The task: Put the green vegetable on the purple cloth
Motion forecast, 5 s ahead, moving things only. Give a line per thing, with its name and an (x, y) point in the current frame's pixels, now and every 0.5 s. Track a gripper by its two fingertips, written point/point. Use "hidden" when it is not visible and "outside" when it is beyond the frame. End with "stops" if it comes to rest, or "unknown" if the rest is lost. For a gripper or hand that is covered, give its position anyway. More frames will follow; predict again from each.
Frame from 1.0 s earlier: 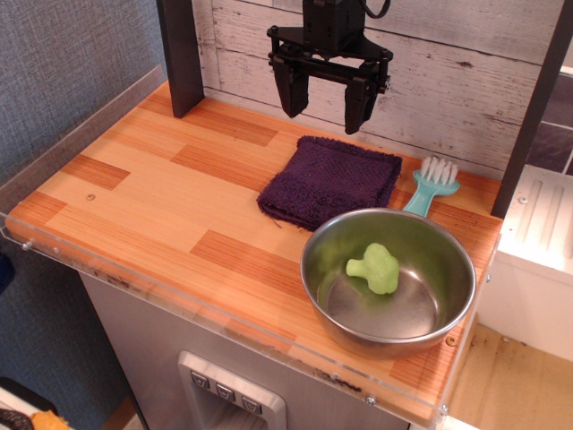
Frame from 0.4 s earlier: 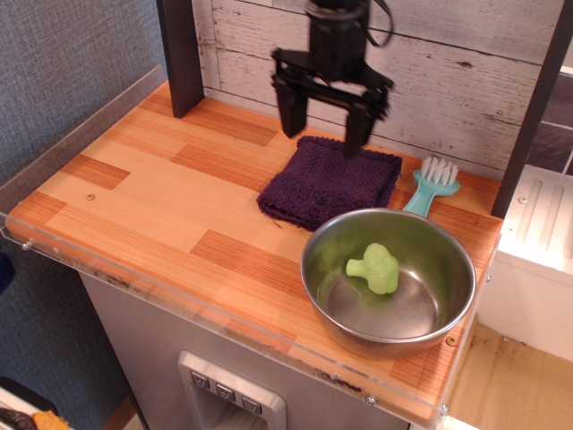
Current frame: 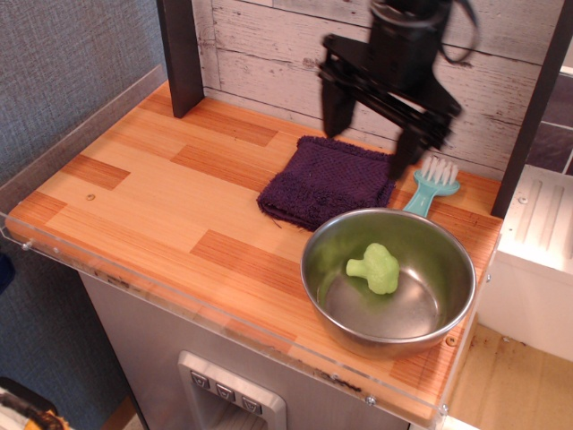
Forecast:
green toy broccoli: (375, 268) (375, 268) (375, 268) (386, 272) (397, 273) (408, 259) (381, 306) (362, 310) (362, 310) (351, 295) (360, 279)
steel bowl: (388, 281) (388, 281) (388, 281) (388, 281) (388, 281) (393, 279) (396, 278) (396, 278) (396, 278) (384, 275) (364, 271)
black robot gripper: (332, 136)/(394, 177) (351, 206)/(411, 251) (339, 264)/(395, 307) (349, 282)/(404, 329) (364, 297)/(404, 331) (374, 271)/(395, 287) (375, 236)/(386, 241) (379, 247)/(411, 267) (352, 275)/(409, 322) (325, 280)/(380, 322) (337, 267)/(388, 302)

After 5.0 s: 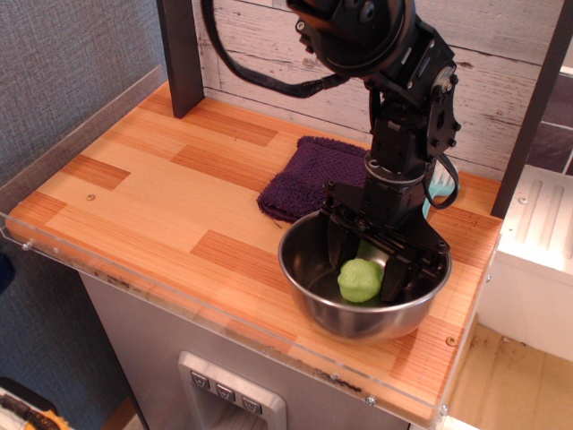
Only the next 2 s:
green toy broccoli: (360, 279) (377, 297) (384, 226) (358, 152) (346, 148)
steel bowl: (364, 271) (377, 289) stops
black robot gripper: (337, 267)/(388, 302) (360, 288)/(406, 319) (365, 215)/(416, 240) (336, 147)/(386, 166) (324, 143)/(372, 162)

